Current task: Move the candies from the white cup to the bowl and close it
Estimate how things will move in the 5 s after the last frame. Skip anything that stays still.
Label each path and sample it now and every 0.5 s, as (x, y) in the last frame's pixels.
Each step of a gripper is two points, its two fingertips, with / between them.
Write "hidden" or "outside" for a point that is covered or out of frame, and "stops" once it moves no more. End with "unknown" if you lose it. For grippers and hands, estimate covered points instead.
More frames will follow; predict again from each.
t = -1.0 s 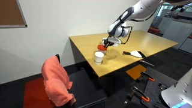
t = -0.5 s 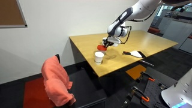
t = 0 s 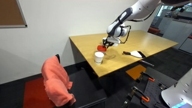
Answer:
gripper: (107, 48)/(104, 47) (108, 46)/(102, 44) (111, 40)/(104, 38) (115, 39)/(109, 38) (125, 41)/(121, 42) (129, 41)/(126, 43) (131, 39)/(129, 43) (131, 41)/(131, 46) (129, 44)/(130, 48) (128, 46)/(130, 50) (127, 48)/(129, 53)

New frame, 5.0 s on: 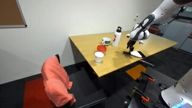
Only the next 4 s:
black and white hand brush: (135, 54) (135, 54) (135, 54) (135, 54) (130, 52) (123, 50) (117, 49) (116, 49) (115, 50)
gripper: (127, 48)/(129, 53) (125, 50)/(128, 54) (125, 52)/(126, 55) (125, 52)/(126, 54) (120, 48)/(121, 50) (114, 44)/(113, 46) (109, 43)/(109, 44) (108, 44)/(107, 46) (107, 43)/(107, 46)

